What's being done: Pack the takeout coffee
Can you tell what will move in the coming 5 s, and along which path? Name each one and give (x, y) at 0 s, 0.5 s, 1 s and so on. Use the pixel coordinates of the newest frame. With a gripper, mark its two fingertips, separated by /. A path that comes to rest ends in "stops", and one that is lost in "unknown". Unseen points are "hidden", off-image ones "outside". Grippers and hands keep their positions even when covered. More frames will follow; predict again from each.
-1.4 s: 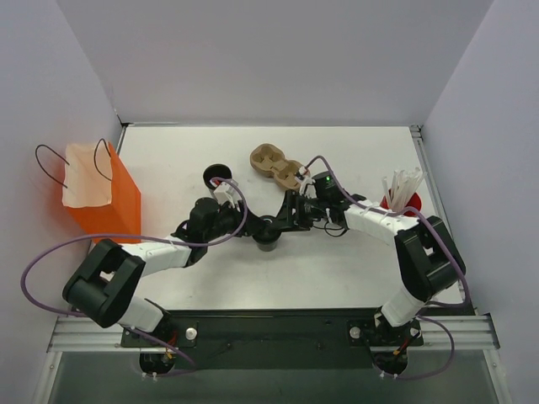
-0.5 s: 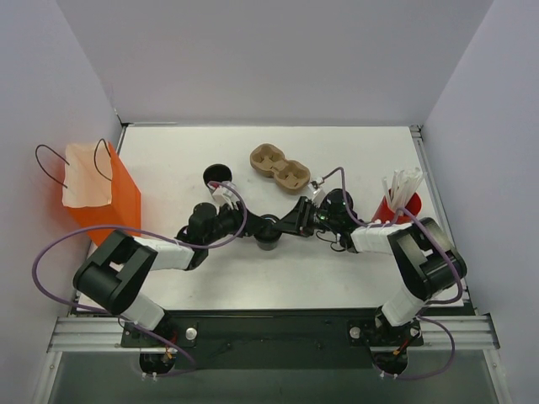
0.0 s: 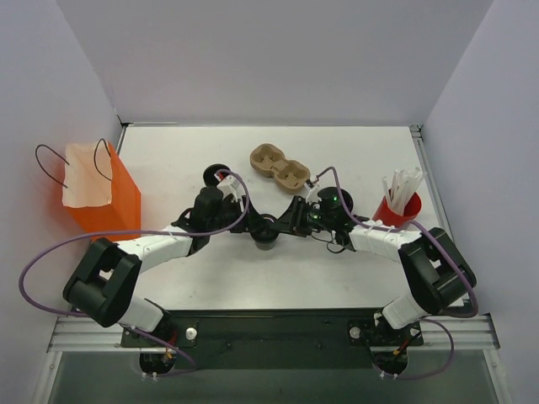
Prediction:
robot's left gripper: (255, 222)/(267, 222) (251, 227)/(263, 227) (254, 224)/(264, 224) (256, 221)/(266, 221) (257, 219)/(267, 220) (258, 220)/(268, 220) (258, 219)/(267, 219) (257, 219)/(267, 219) (257, 220)/(266, 219) (253, 219)/(264, 218) (240, 218)/(254, 216)
robot's right gripper: (272, 229)/(277, 231) (271, 230)/(275, 232) (274, 233)/(285, 236) (284, 218)/(288, 220) (283, 221)/(287, 222) (283, 223)/(286, 224) (283, 223)/(286, 224) (274, 221)/(286, 225) (270, 224)/(280, 228) (269, 220)/(277, 224) (270, 219)/(276, 221)

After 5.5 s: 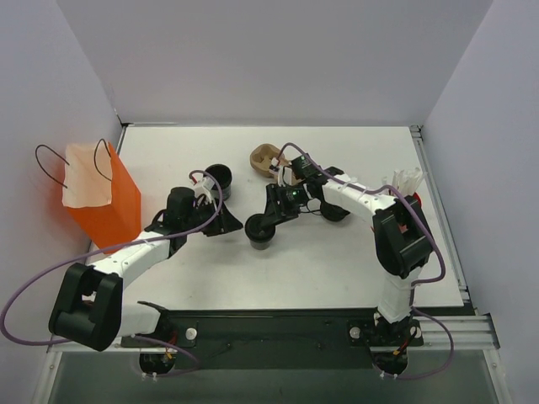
robot's left gripper: (233, 226)/(243, 224) (236, 225)/(245, 223) (238, 226)/(246, 225) (236, 230)/(244, 228) (238, 227)/(246, 225) (243, 227)/(251, 225) (244, 224)/(251, 222) (228, 216)/(240, 213) (239, 237)/(248, 236) (243, 235)/(251, 233) (237, 230)/(246, 228)

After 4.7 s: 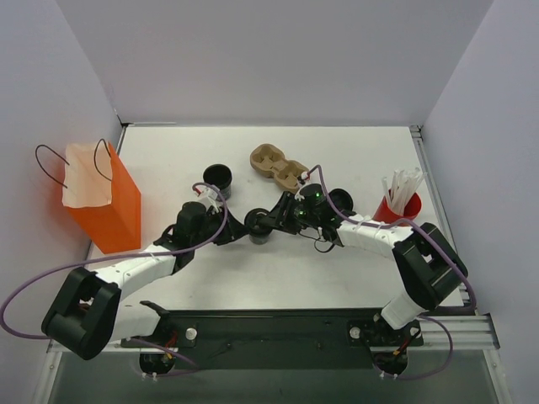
dark coffee cup with black lid: (259, 226) (259, 226) (259, 226) (260, 225) (264, 224) (269, 222) (272, 222) (273, 222) stops
robot's left gripper: (242, 232)/(249, 230) (232, 224)/(246, 221) (241, 223)/(254, 221) (247, 220)/(258, 219) (249, 215)/(260, 216) (257, 213)/(267, 215) (262, 213)/(271, 215) stops
robot's right gripper: (263, 224)/(269, 227) (263, 223)/(269, 226) (263, 223)/(269, 226) (263, 223)/(270, 227) (276, 221)/(287, 225) (280, 208)/(285, 209) (284, 208)/(288, 209) (283, 209)/(285, 210) (285, 215)/(286, 215) (289, 211)/(292, 212) (293, 214)/(297, 216)

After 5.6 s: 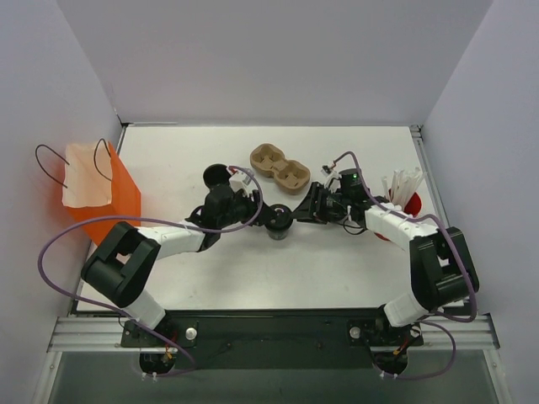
robot's left gripper: (266, 212)/(277, 215) (264, 214)/(277, 218) (257, 215)/(271, 217) (252, 209)/(266, 212) (254, 216)/(268, 217) (256, 217)/(269, 218) (259, 214)/(270, 215) (258, 214)/(269, 216) (263, 214)/(272, 216) stops
robot's right gripper: (291, 217)/(296, 219) (287, 206)/(301, 208) (283, 206)/(295, 206) (278, 213)/(290, 213) (279, 219)/(286, 219) (273, 219)/(280, 220) (273, 216)/(283, 219) (287, 203)/(294, 206) (286, 209)/(290, 210) (287, 213)/(289, 215) (288, 218)/(290, 219)

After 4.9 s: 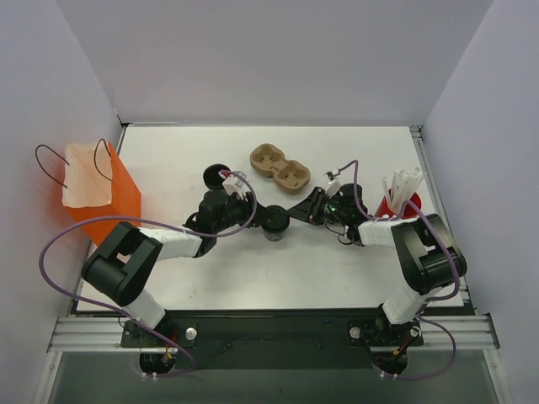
dark coffee cup with black lid: (275, 223) (276, 222) (277, 221) (274, 219) (277, 217) (284, 215) (285, 215) (283, 215) stops
robot's left gripper: (264, 215)/(273, 216) (264, 215)/(273, 216) (265, 214)/(274, 216) (265, 213)/(273, 214) (267, 209)/(276, 210) (275, 207)/(283, 210) (277, 207)/(284, 211) (275, 206)/(283, 210) stops
robot's right gripper: (288, 218)/(290, 219) (289, 215)/(291, 217) (289, 221)/(292, 223) (287, 225)/(289, 226) (287, 228)/(291, 230) (305, 200)/(310, 203) (299, 209)/(302, 211) (294, 207)/(297, 209) (294, 208)/(295, 209) (293, 208)/(294, 210) (293, 215)/(295, 217)

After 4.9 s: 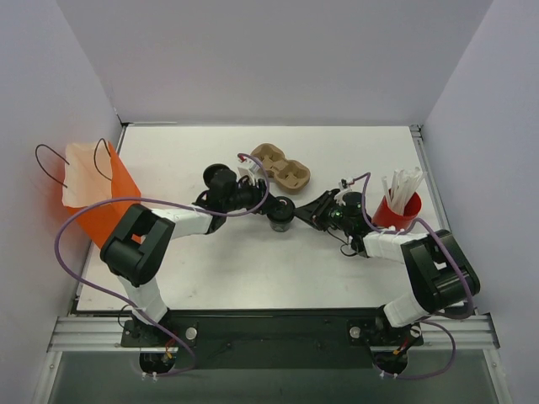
dark coffee cup with black lid: (280, 214) (280, 215) (281, 218) (278, 216) (277, 215) (276, 215) (275, 216) (269, 219) (261, 223) (252, 226) (248, 227)
robot's left gripper: (273, 205)/(281, 207) (272, 205)/(281, 207) (269, 211)/(282, 213) (265, 210)/(278, 211) (261, 209)/(276, 210) (254, 203)/(271, 204) (221, 189)/(245, 191) (202, 201)/(225, 200) (220, 216)/(240, 215) (232, 218)/(250, 219) (235, 219)/(249, 219)
robot's right gripper: (294, 214)/(295, 215) (291, 220)/(292, 222) (291, 229)/(293, 231) (299, 221)/(305, 224) (288, 197)/(301, 200) (279, 199)/(290, 199) (278, 209)/(288, 208) (275, 213)/(282, 214) (268, 221)/(275, 224) (253, 226)/(261, 230) (253, 226)/(261, 230)

